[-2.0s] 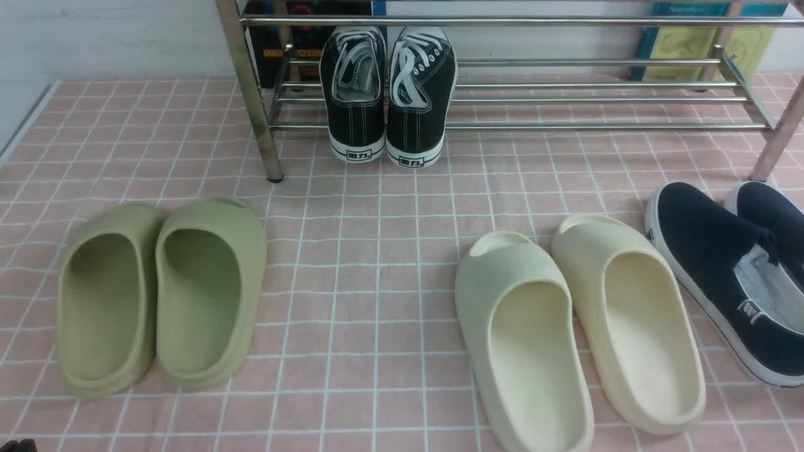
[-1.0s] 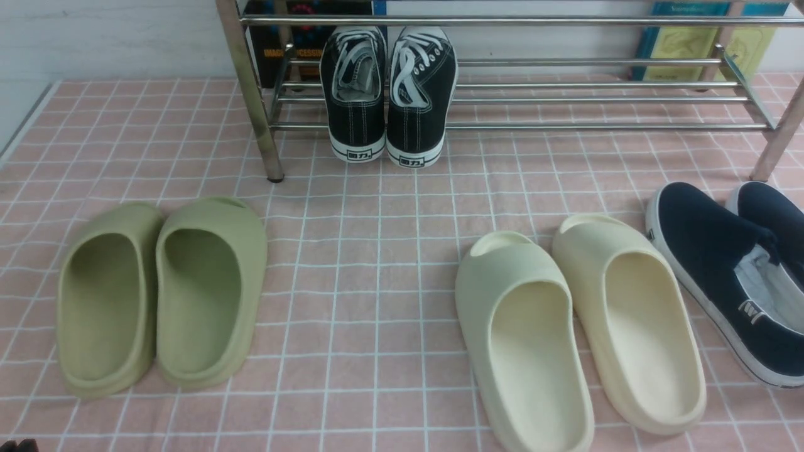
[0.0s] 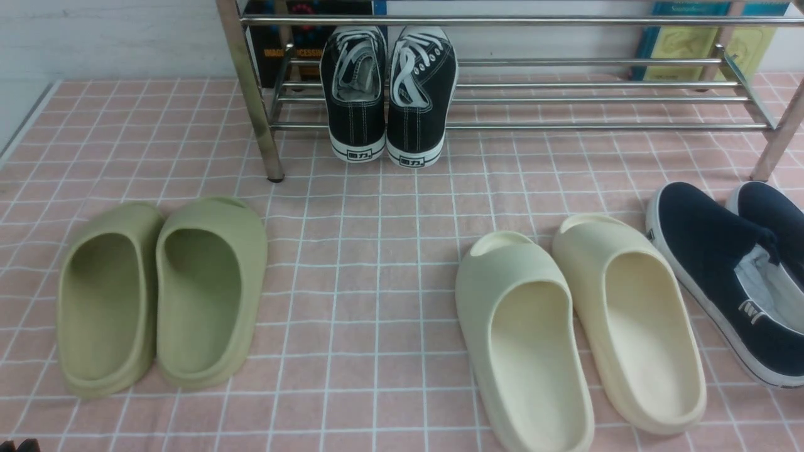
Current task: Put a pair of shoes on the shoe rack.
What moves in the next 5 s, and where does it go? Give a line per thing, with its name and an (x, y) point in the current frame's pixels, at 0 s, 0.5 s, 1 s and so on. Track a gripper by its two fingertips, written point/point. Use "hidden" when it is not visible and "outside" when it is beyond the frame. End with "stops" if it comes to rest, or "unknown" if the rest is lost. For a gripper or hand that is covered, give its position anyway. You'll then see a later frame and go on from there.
navy canvas shoe: (740, 282) (740, 282) (740, 282) (740, 282) (740, 282) (705, 230) (661, 165) (617, 100) (607, 86) stops
robot's right gripper: outside outside outside outside (729, 317)/(776, 303) (725, 262)/(729, 260) (650, 144)/(654, 143) (604, 100)/(608, 99) (591, 93)/(608, 87) (652, 90)/(697, 76) (792, 285)/outside

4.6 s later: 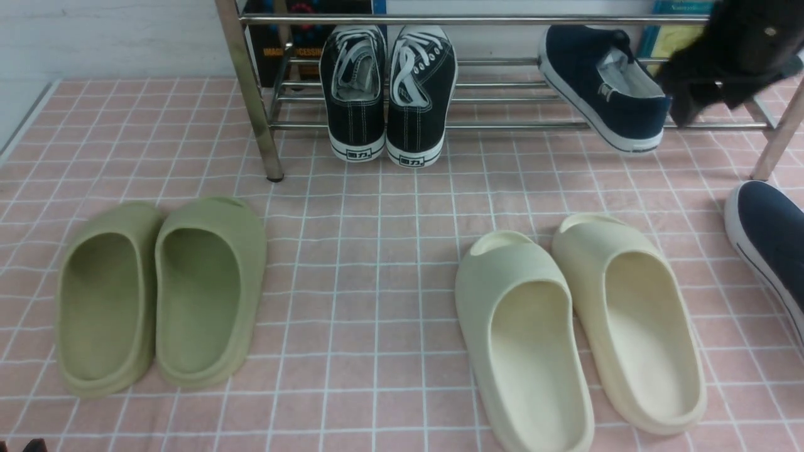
navy canvas shoe: (791, 266) (791, 266) (791, 266) (759, 159) (742, 123) (708, 93) (691, 80) stops
robot's right gripper: (681, 124)/(729, 109) (795, 300)/outside outside (767, 189)/(770, 188) (745, 150)/(747, 149) (700, 112)/(703, 111) (679, 97)/(685, 95) (717, 55)/(760, 40) outside outside outside

